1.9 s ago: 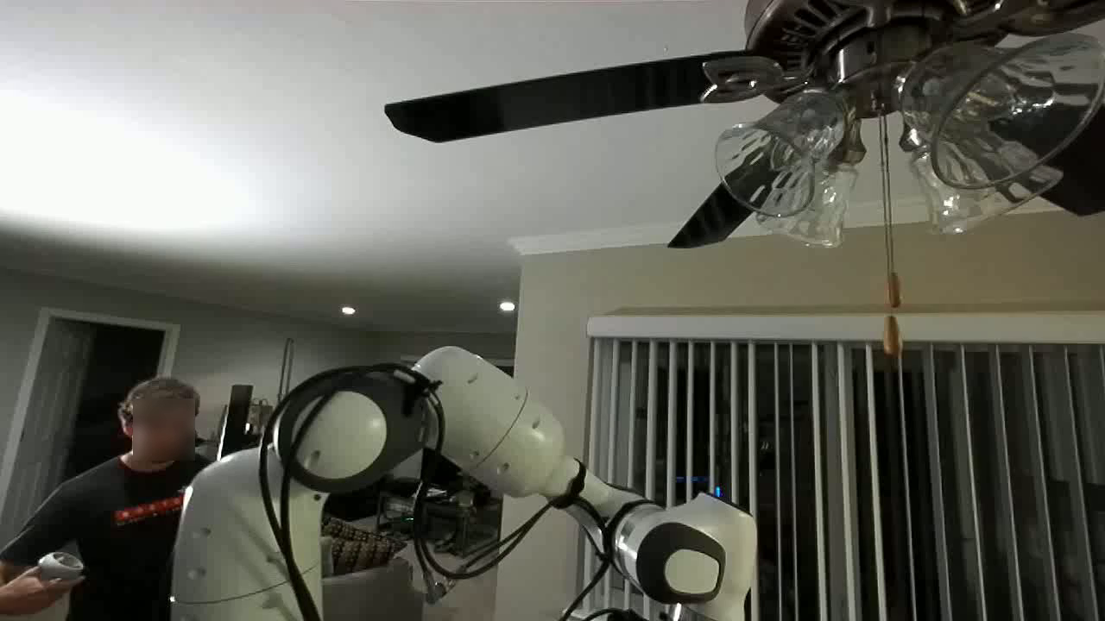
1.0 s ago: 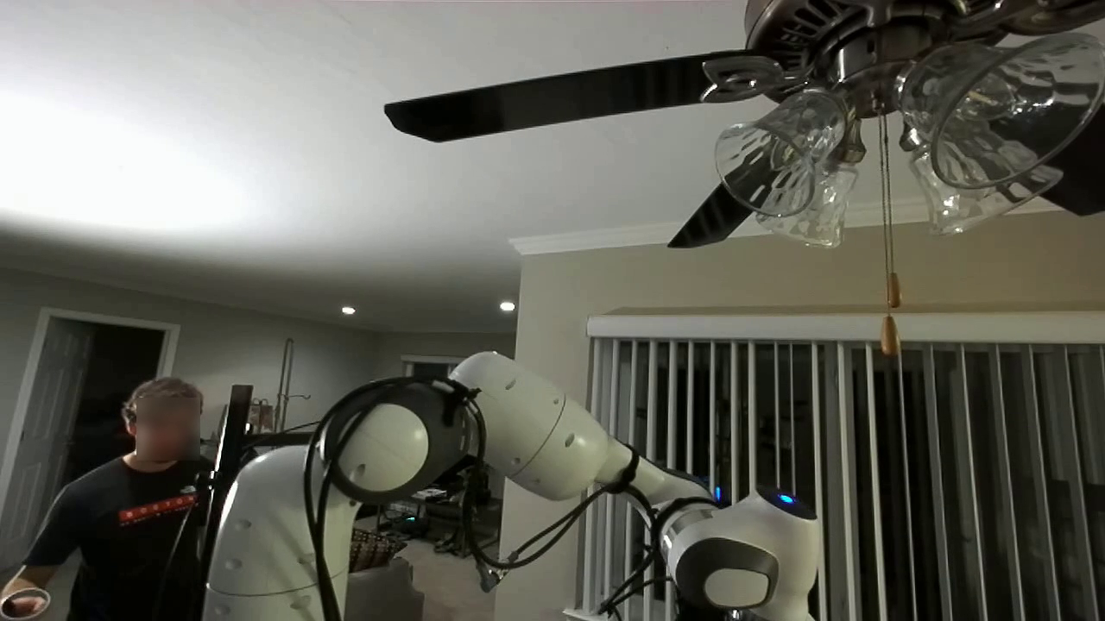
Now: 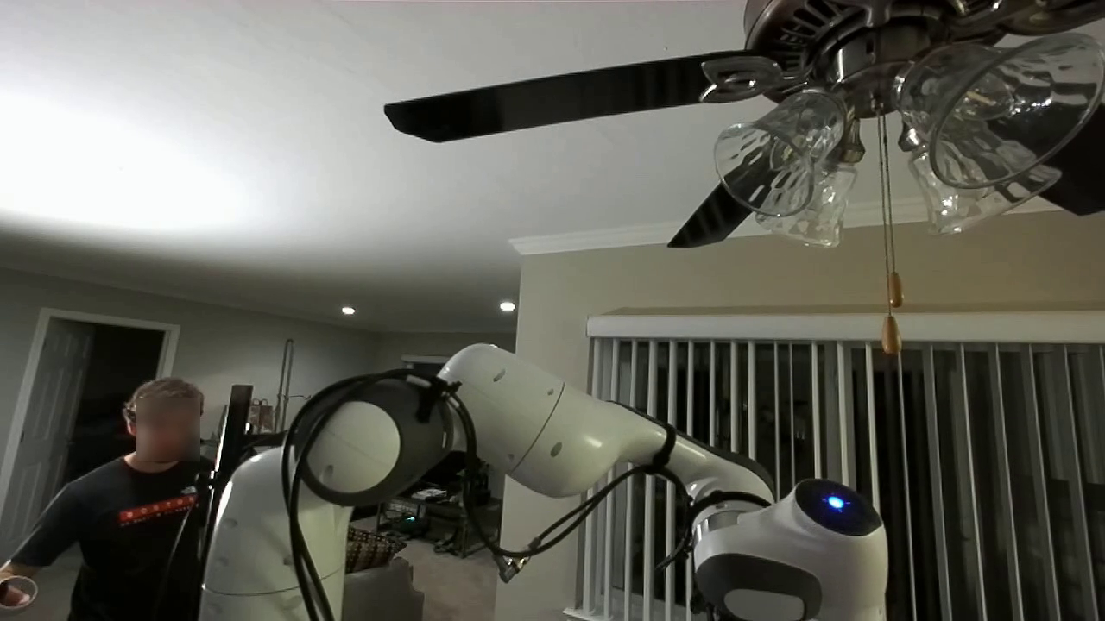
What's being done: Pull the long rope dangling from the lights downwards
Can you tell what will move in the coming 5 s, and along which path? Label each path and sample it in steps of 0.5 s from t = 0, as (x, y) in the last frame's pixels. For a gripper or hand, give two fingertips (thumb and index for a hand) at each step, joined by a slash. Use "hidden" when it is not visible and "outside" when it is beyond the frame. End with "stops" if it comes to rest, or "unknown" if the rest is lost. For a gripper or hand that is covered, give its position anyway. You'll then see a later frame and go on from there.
human hand: (12, 586)/(21, 604) (7, 589)/(11, 605) outside outside outside outside outside (42, 551)/(70, 561) (45, 569)/(60, 585) (46, 558)/(63, 569) (48, 547)/(65, 552)

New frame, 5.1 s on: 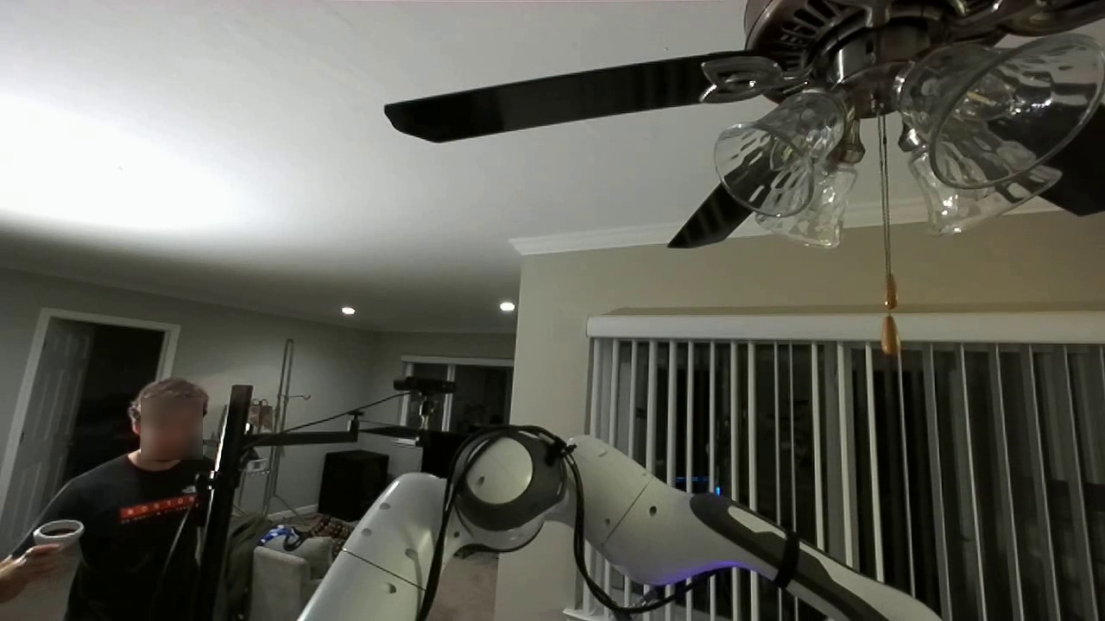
human hand: (48, 545)/(66, 550) (47, 524)/(64, 534) (39, 506)/(55, 515) (32, 488)/(49, 497) (36, 475)/(52, 485) (42, 464)/(58, 474) (46, 455)/(62, 466) (56, 446)/(72, 458) (79, 440)/(93, 452) (101, 436)/(117, 446) (117, 440)/(129, 451)
gripper: outside outside outside outside (1015, 591)/outside (973, 529)/(1054, 569) (919, 484)/(990, 508) (875, 469)/(941, 490) (840, 426)/(898, 442) (797, 390)/(844, 398) (783, 360)/(822, 362)

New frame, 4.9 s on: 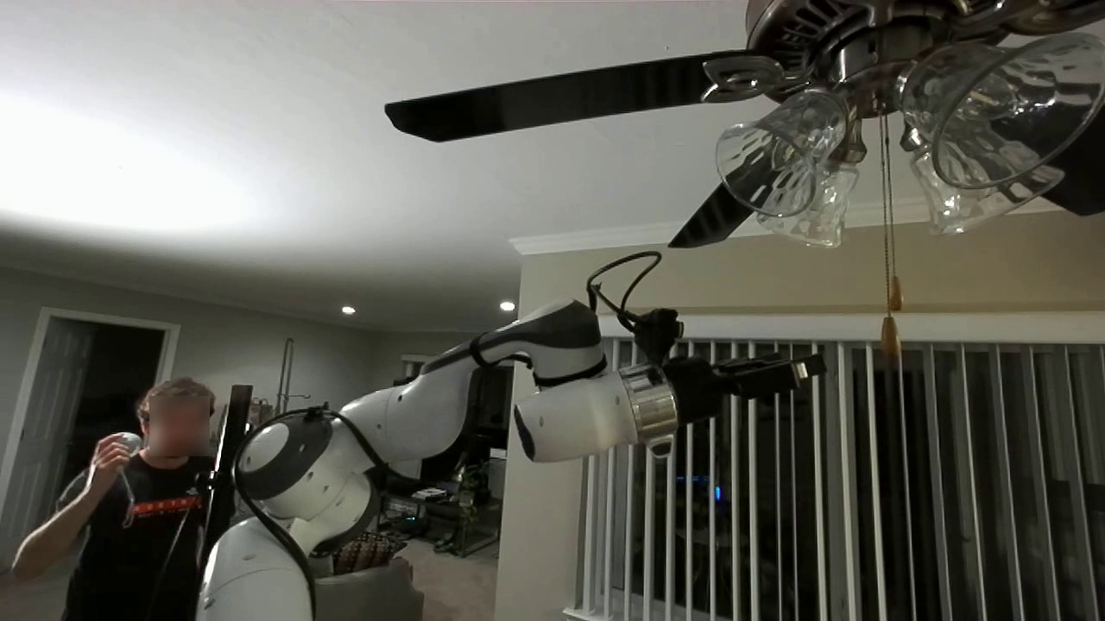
human hand: (117, 440)/(130, 450) (116, 444)/(127, 456) (107, 518)/(125, 528) (51, 583)/(63, 596) outside outside outside outside outside outside outside
gripper: (783, 359)/(823, 362) (785, 384)/(817, 386) (785, 399)/(810, 400) (785, 401)/(810, 401) (785, 400)/(810, 400) (789, 332)/(810, 312) (883, 345)/(913, 316) (930, 357)/(970, 333) (894, 349)/(940, 330) (878, 334)/(918, 314) (900, 333)/(920, 324)

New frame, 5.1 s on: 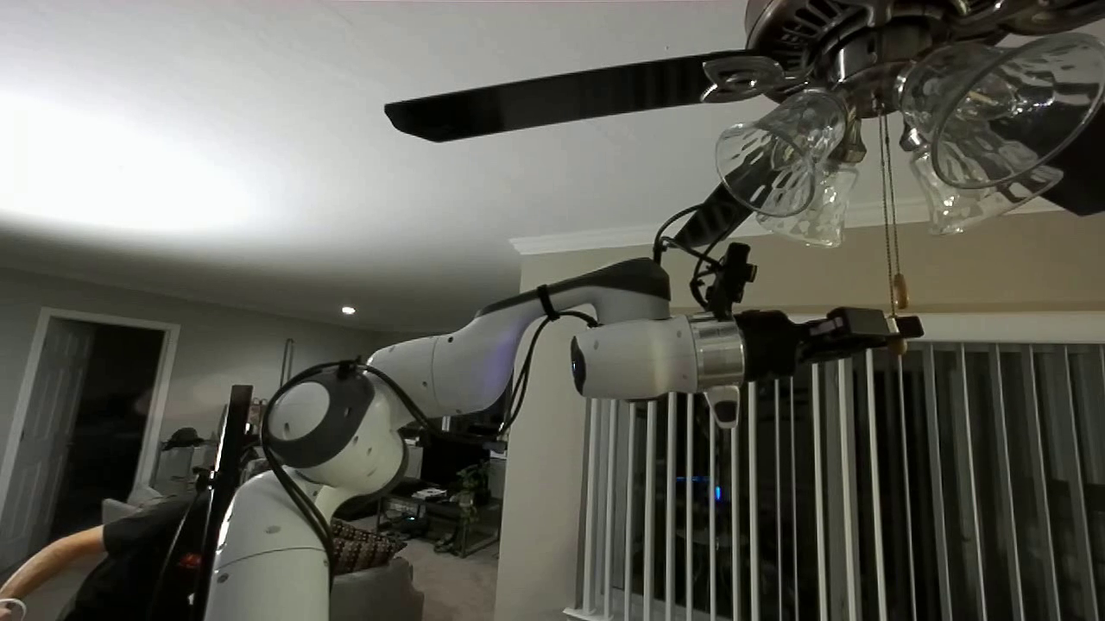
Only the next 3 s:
long pull chain with wooden knob: (891, 259) (891, 261) (891, 263) (893, 254) (896, 237) (886, 235) (868, 247)
gripper: (903, 333)/(919, 325) (904, 334)/(913, 329) (904, 347)/(914, 341) (906, 346)/(916, 340) (902, 366)/(926, 356) (892, 395)/(941, 378) (905, 484)/(968, 469)

